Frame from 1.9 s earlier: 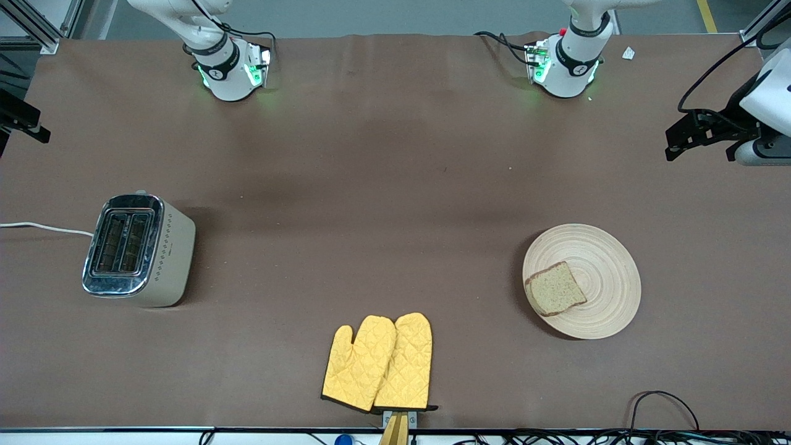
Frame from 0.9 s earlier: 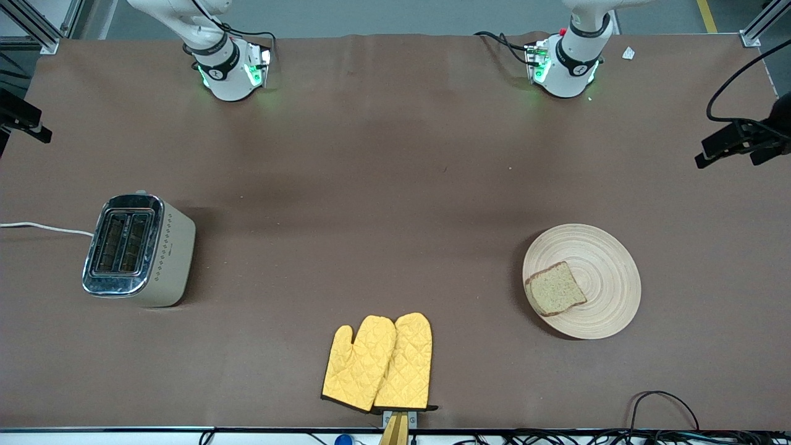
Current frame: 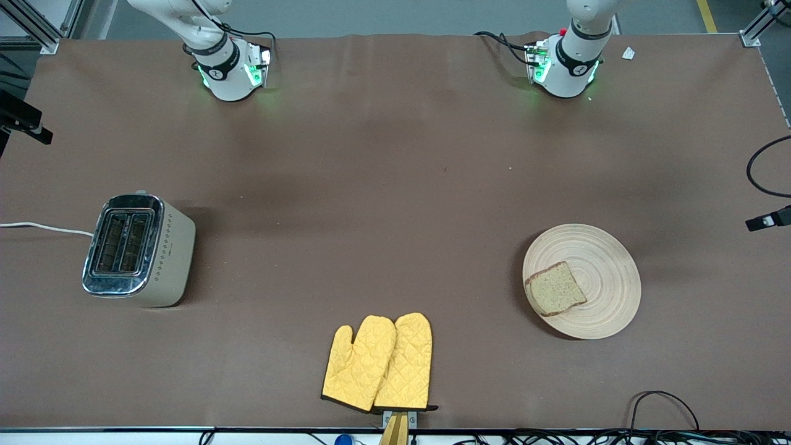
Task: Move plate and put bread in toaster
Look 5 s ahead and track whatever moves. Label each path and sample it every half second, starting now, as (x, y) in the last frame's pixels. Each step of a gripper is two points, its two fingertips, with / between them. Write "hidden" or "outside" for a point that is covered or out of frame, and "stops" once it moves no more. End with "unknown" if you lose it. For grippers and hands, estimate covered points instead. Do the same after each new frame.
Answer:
round wooden plate: (582, 281) (582, 281) (582, 281) (582, 281) (582, 281) (581, 282) (581, 282) (581, 283) (583, 289) (557, 284) (475, 248)
slice of bread: (555, 289) (555, 289) (555, 289) (555, 289) (555, 289) (554, 289) (554, 289) (554, 290) (558, 304) (527, 293) (441, 248)
robot's left gripper: (749, 226)/(758, 223) (701, 258)/(700, 257) (673, 271)/(669, 269) (659, 278)/(656, 276) (641, 280)/(640, 278) (638, 283)/(638, 281) (636, 283)/(636, 282) (636, 284)/(636, 283) (639, 287)/(639, 287) (620, 292)/(620, 293) (523, 270)/(524, 271)
robot's right gripper: outside/(50, 140) outside/(51, 140) outside/(51, 141) outside/(51, 141) outside/(52, 141) outside/(52, 141) (1, 146)/(55, 142) (30, 156)/(77, 148) (122, 206)/(159, 197) (178, 205)/(204, 201) (172, 213)/(194, 214)

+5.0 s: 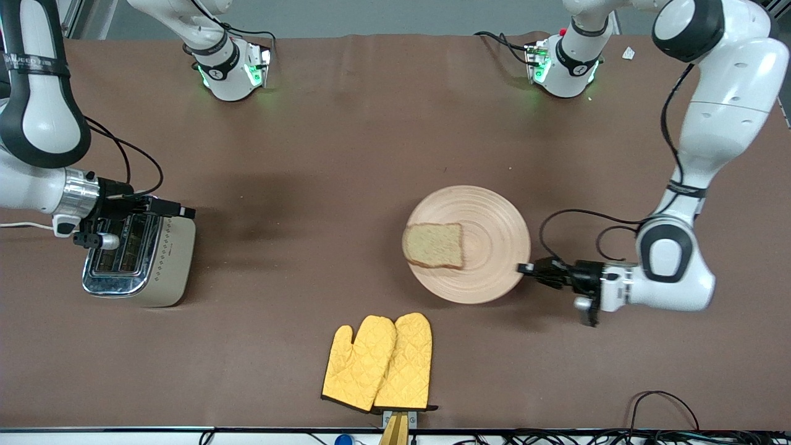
round wooden plate: (468, 245) (404, 226) (374, 225) stops
slice of bread: (434, 245) (373, 226) (344, 226) (345, 227) (345, 227) (346, 227) (348, 227) (347, 226) (344, 225) (326, 220) (274, 219)
robot's left gripper: (516, 267)/(517, 269) (450, 248)/(451, 250) (419, 245)/(420, 247) (430, 256)/(439, 266) (494, 296)/(508, 300) (576, 292)/(592, 295) (618, 259)/(648, 263) (659, 194)/(703, 199) (702, 168)/(751, 168) (706, 147)/(760, 146) (689, 136)/(744, 131)
robot's right gripper: (173, 213)/(194, 214) (189, 224)/(211, 226) (251, 216)/(275, 215) (310, 206)/(336, 202) (311, 217)/(336, 214) (317, 219)/(331, 217) (319, 219)/(329, 218) (323, 219)/(325, 219) (321, 218)/(322, 218) (303, 213)/(305, 213) (244, 215)/(246, 215)

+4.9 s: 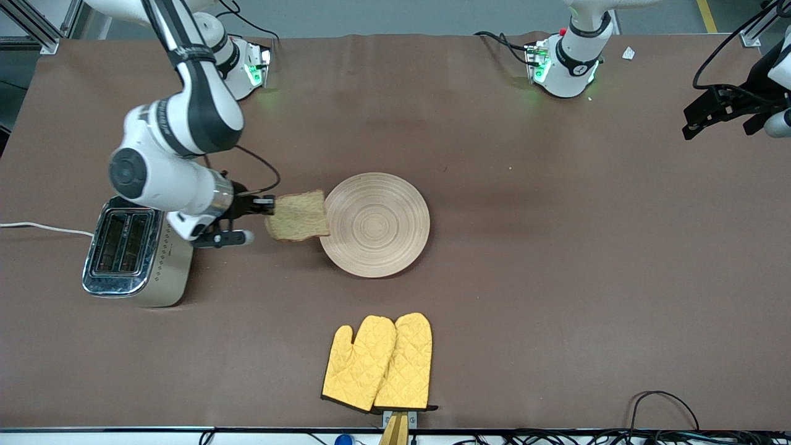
slice of bread: (298, 216) (178, 231) (124, 233) (90, 235) (96, 242) (110, 248) (114, 249) (116, 249) (119, 248) (122, 246) (126, 245)
robot's right gripper: (267, 211)/(269, 211) (137, 226)/(139, 226) (74, 227)/(77, 227) (36, 229)/(39, 229) (51, 238)/(54, 238) (67, 247)/(70, 247) (80, 250)/(83, 250) (89, 242)/(92, 242) (99, 232)/(101, 233) (102, 226)/(122, 232) (59, 214)/(108, 230)

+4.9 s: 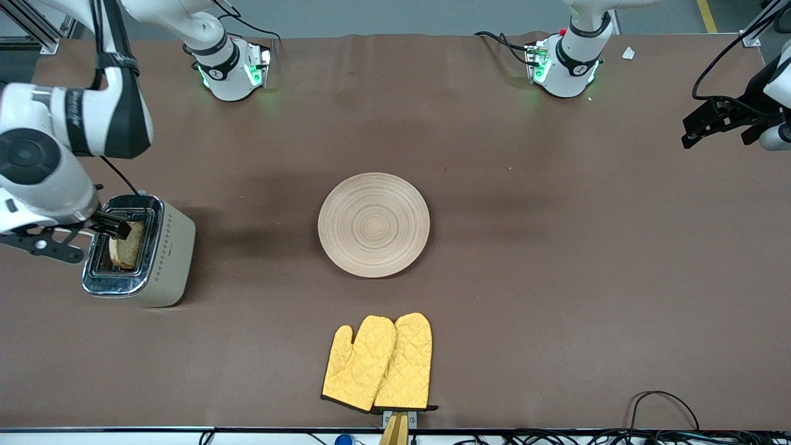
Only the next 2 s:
robot's right gripper: (65, 218)/(112, 234) (21, 181)/(77, 195) outside/(26, 130) outside/(47, 139) outside/(53, 150)

